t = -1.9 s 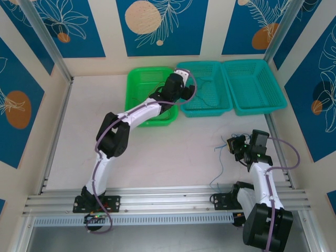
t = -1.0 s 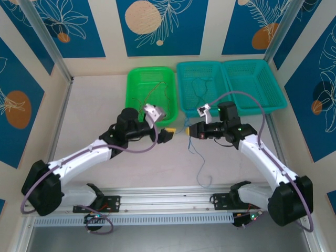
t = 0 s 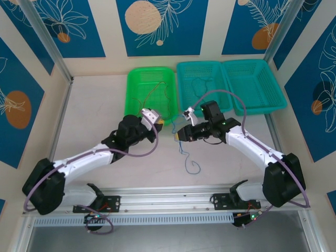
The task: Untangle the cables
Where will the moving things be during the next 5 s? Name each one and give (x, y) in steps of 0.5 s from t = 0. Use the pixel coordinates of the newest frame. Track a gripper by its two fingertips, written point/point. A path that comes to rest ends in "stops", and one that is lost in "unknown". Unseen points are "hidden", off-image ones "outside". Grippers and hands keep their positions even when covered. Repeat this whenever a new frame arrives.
thin blue cable: (176, 128) (167, 122) (164, 121) (162, 119) (163, 118) (170, 113) (177, 113) (179, 112) (183, 112) (182, 116) (184, 116)
thin blue cable: (180, 138) (206, 148) (208, 148) stops
thin blue cable: (188, 159) (191, 153) (186, 153) (182, 152) (180, 152) (177, 146) (185, 139) (183, 148) stops
robot's left gripper: (163, 121)/(163, 121) (147, 113)/(148, 113) (148, 113)/(149, 113) (153, 111)/(153, 111) (143, 107)/(152, 113) (151, 115)/(162, 126) (167, 117)/(179, 127) (177, 110)/(177, 110) (181, 101)/(181, 101) (183, 107)/(184, 107) (188, 113)/(188, 113)
robot's right gripper: (176, 137)/(177, 136) (199, 146)/(204, 148) (198, 135)/(208, 137) (167, 139)/(173, 124) (163, 121)/(163, 120) (172, 94)/(173, 94) (169, 89)/(169, 89) (195, 95)/(195, 95) (180, 121)/(186, 116) (179, 129)/(190, 113) (175, 119)/(183, 106)

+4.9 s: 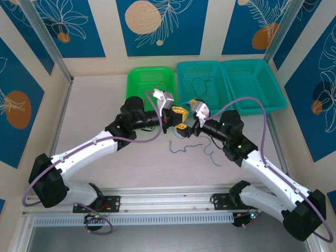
thin blue cable: (181, 118) (195, 109) (209, 103) (223, 99) (237, 94) (245, 91) stops
thin blue cable: (209, 149) (209, 149) (209, 149) (209, 149) (209, 149) (209, 149) (209, 149) (212, 146) (221, 139) (241, 119) (253, 91)
robot's left gripper: (188, 113)/(188, 113) (185, 108)/(189, 119) (175, 114)/(181, 132) (173, 118)/(180, 135) (171, 117)/(179, 132) (165, 117)/(177, 130) (166, 119)/(178, 132) (166, 120)/(178, 133) (174, 125)/(182, 141) (182, 132)/(188, 151) (182, 129)/(189, 148)
robot's right gripper: (175, 121)/(186, 104) (184, 108)/(184, 107) (232, 90)/(233, 90) (252, 67)/(256, 81) (244, 81)/(248, 97) (199, 110)/(212, 117) (200, 142)/(214, 147) (207, 145)/(209, 146) (213, 136)/(213, 136) (242, 108)/(242, 108) (258, 64)/(261, 76)

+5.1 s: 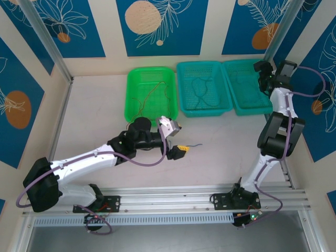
thin blue cable: (255, 85) (250, 90) stops
thin blue cable: (183, 148) (183, 148) (183, 148) (183, 148) (183, 148) (183, 148) (185, 146) (186, 144) (187, 144) (188, 145) (192, 146)
robot's left gripper: (182, 129)/(189, 148) (184, 129)/(191, 147) (176, 123)/(186, 141) (161, 128)/(171, 147) (158, 143)/(162, 165) (158, 147)/(160, 170) (161, 148)/(163, 170) (167, 144)/(170, 167) (169, 144)/(171, 167) (165, 146)/(167, 169) (166, 146)/(168, 169)
robot's right gripper: (256, 66)/(259, 79) (251, 75)/(258, 91) (219, 93)/(231, 104) (185, 143)/(200, 150) (180, 150)/(194, 159) (180, 150)/(188, 155) (189, 151)/(190, 151) (197, 139)/(201, 141) (180, 137)/(187, 140) (184, 142)/(188, 144) (192, 145)/(192, 145)

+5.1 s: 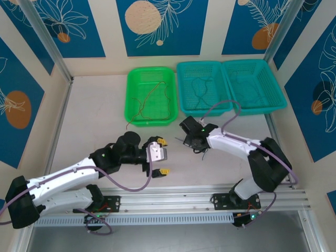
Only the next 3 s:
thin blue cable: (193, 146) (223, 117) (250, 91) (251, 96) stops
robot's left gripper: (167, 146)/(169, 169) (177, 137)/(181, 159) (175, 122)/(186, 141) (169, 120)/(182, 138) (118, 121)/(137, 129) (96, 126)/(116, 129) (98, 119)/(117, 121)
robot's right gripper: (194, 143)/(194, 143) (219, 118)/(219, 118) (248, 82)/(251, 87) (241, 83)/(250, 96) (219, 120)/(235, 123) (216, 120)/(234, 122) (214, 118)/(231, 119)

